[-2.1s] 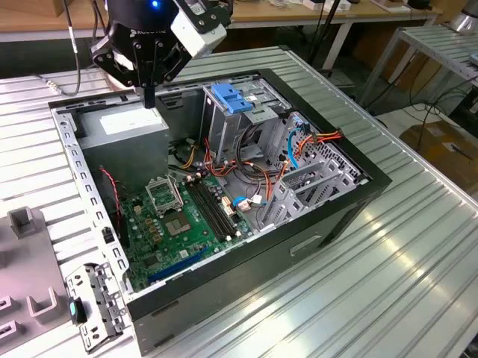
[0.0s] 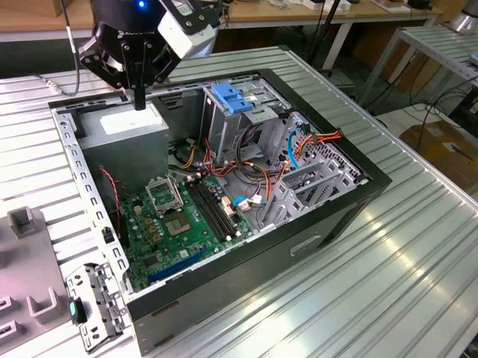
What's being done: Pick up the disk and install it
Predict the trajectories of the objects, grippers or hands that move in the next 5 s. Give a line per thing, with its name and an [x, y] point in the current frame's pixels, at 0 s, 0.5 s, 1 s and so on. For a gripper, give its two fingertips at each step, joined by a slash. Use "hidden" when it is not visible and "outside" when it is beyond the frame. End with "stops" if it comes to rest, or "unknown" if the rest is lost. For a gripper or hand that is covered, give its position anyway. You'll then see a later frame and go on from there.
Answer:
gripper: [142, 109]/[142, 109] [140, 109]/[140, 110] [138, 110]/[137, 110] [136, 110]/[135, 110] [135, 111]/[135, 111] [133, 111]/[133, 111] [131, 111]/[131, 111] [128, 112]/[128, 112] [125, 113]/[125, 113] [123, 113]/[122, 113] [120, 114]/[120, 114]

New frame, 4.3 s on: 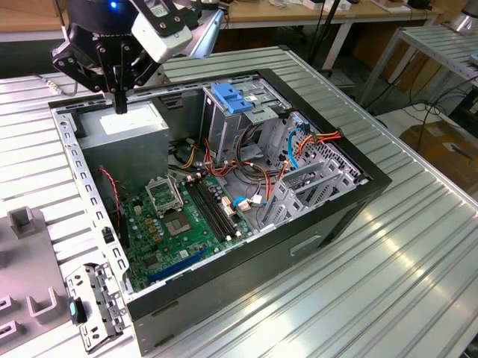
gripper: [124, 113]/[123, 113] [121, 114]/[121, 114] [119, 114]/[118, 114] [116, 115]/[115, 115] [113, 115]/[112, 115] [110, 116]/[110, 116] [110, 116]/[109, 116] [108, 116]/[108, 116] [105, 117]/[105, 117] [103, 117]/[103, 118] [100, 118]/[100, 118]

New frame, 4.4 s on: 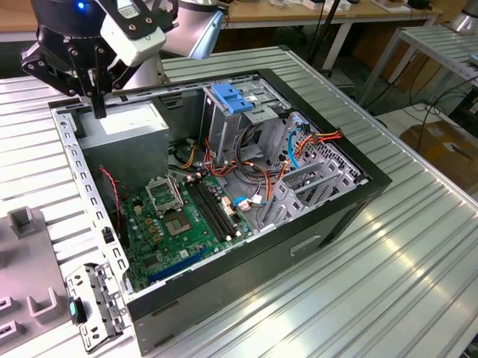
gripper: [104, 117]/[103, 117] [101, 118]/[100, 118] [97, 119]/[97, 119] [93, 120]/[93, 120] [89, 121]/[88, 121] [85, 122]/[84, 122] [80, 123]/[80, 123] [76, 124]/[75, 124] [71, 125]/[71, 125] [66, 126]/[65, 126] [62, 127]/[62, 127]

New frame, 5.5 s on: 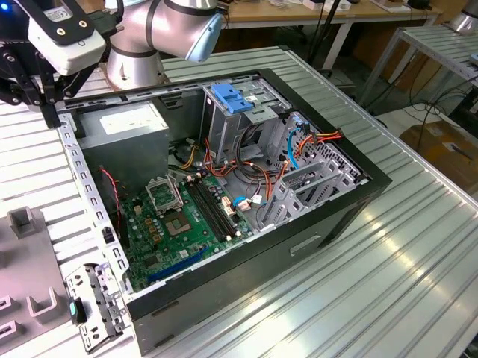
gripper: [58, 127]/[57, 128] [54, 128]/[53, 128] [49, 129]/[48, 130] [43, 131]/[43, 131] [38, 132]/[38, 132] [33, 133]/[32, 133] [28, 134]/[27, 134] [22, 135]/[21, 136] [16, 137]/[15, 137] [13, 137]/[12, 137] [12, 138]/[12, 138]

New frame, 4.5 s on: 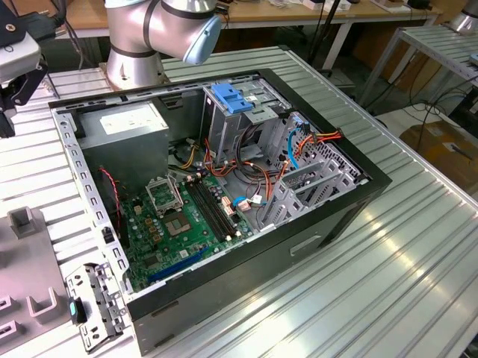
gripper: [13, 137]/[12, 137] [12, 138]/[12, 138] [0, 140]/outside outside outside outside outside outside outside outside outside

